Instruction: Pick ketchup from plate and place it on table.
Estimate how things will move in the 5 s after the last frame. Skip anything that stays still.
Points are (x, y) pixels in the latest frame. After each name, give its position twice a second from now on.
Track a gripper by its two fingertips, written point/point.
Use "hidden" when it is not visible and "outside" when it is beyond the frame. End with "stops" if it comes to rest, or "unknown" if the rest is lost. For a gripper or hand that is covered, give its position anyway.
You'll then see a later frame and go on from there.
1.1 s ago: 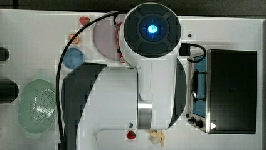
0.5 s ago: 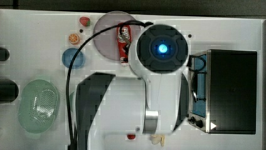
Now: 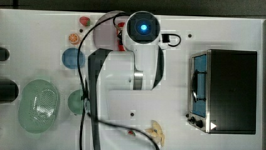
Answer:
red ketchup bottle: (124, 42) hidden hidden (124, 41) hidden hidden hidden (133, 36) (139, 61) hidden hidden
robot gripper: (128, 41)/(150, 40) (123, 44)/(141, 38) (122, 41)/(137, 33) (119, 43)/(133, 36) (121, 42)/(132, 36) (122, 42)/(131, 36) (124, 42)/(131, 37) (126, 50)/(134, 44) (136, 64)/(144, 60) (143, 71)/(151, 70) (142, 72)/(155, 71)

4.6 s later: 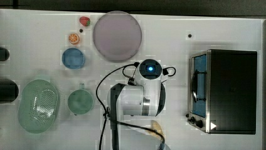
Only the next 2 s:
robot gripper: (144, 72)/(151, 71) (142, 72)/(156, 72) (140, 71)/(160, 70) (141, 64)/(166, 65) (142, 58)/(171, 59)

